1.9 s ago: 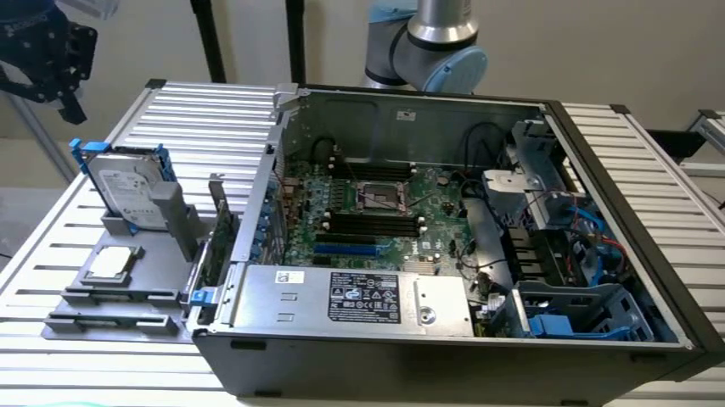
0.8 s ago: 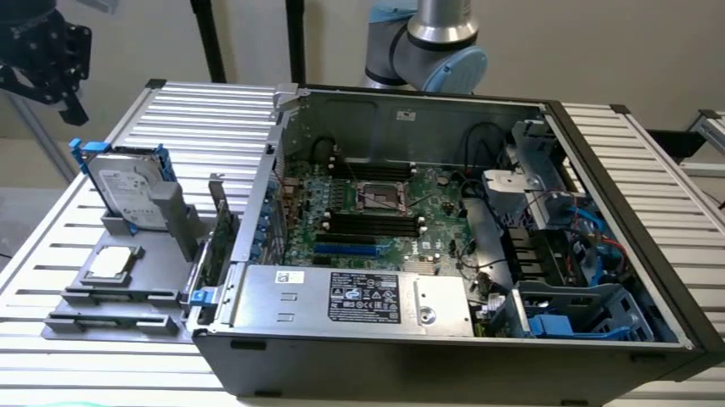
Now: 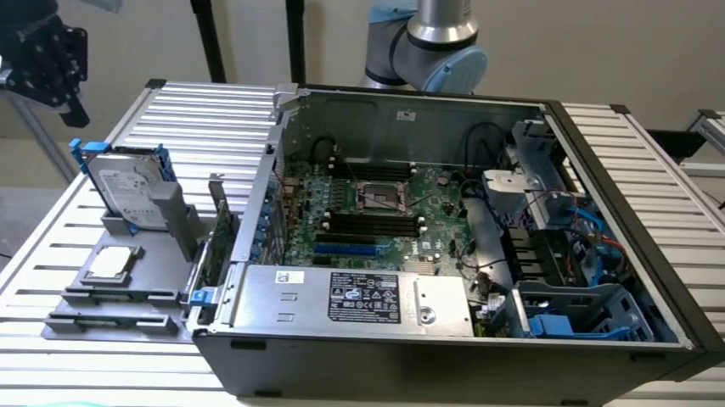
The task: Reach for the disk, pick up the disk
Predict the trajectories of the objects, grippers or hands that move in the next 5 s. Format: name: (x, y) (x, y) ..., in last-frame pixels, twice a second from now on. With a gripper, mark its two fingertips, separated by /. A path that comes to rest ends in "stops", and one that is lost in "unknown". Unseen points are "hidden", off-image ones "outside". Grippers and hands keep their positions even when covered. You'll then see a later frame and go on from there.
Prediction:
black two-finger gripper: (77, 128)/(84, 122) (77, 129)/(85, 122) (77, 130)/(87, 121) (74, 135)/(90, 117) (72, 140)/(93, 115) (74, 146)/(97, 119) (79, 152)/(101, 126) (82, 158)/(104, 131) (86, 164)/(106, 137) (89, 170)/(110, 142) (92, 174)/(112, 147)

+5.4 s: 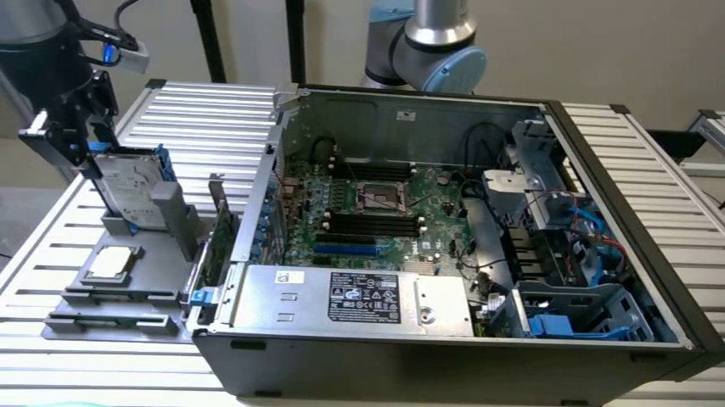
black two-finger gripper: (94, 177)/(114, 150) (95, 180)/(115, 152) (97, 181)/(116, 154) (99, 181)/(117, 154) (99, 181)/(118, 154) (99, 181)/(118, 154) (100, 181)/(118, 154) (99, 181)/(117, 154) (99, 180)/(116, 155) (102, 177)/(111, 164) (103, 177)/(110, 167)

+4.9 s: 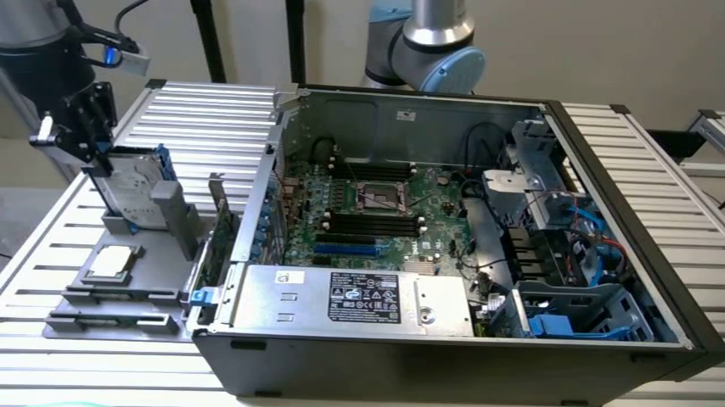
hard disk in blue caddy: (135, 188) (135, 188) (135, 188) (134, 186) (132, 183) (131, 179) (129, 176) (125, 163) (120, 149) (115, 136) (111, 123)
black two-finger gripper: (103, 176)/(110, 166) (102, 179)/(109, 169) (101, 179)/(108, 169) (100, 178)/(106, 168) (97, 174)/(105, 164) (95, 170)/(103, 161) (93, 166)/(101, 157) (86, 151)/(94, 142) (79, 135)/(87, 126) (72, 120)/(80, 111) (65, 105)/(73, 96)

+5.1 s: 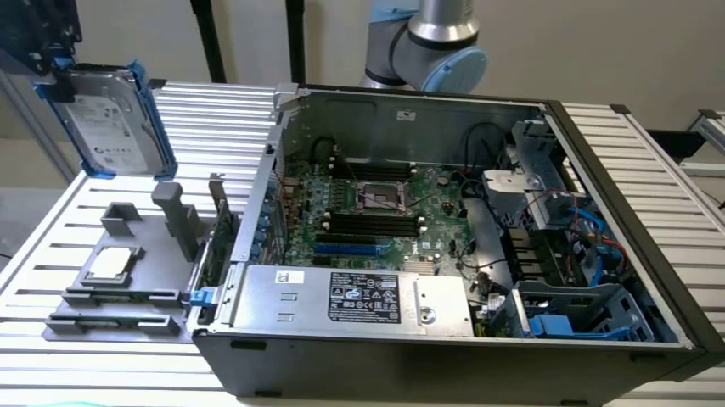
hard disk in blue caddy: (110, 120) (121, 107) (132, 93) (143, 80) (158, 70) (178, 64) (198, 59) (220, 57) (241, 56) (263, 55) (285, 58)
black two-finger gripper: (63, 102)/(71, 93) (76, 87)/(83, 79) (88, 73)/(95, 64) (100, 58)/(106, 50) (116, 48)/(122, 40) (138, 42)/(142, 35) (160, 37)/(163, 29) (182, 34)/(185, 27) (205, 31)/(208, 24) (228, 29)/(230, 22) (250, 32)/(252, 25)

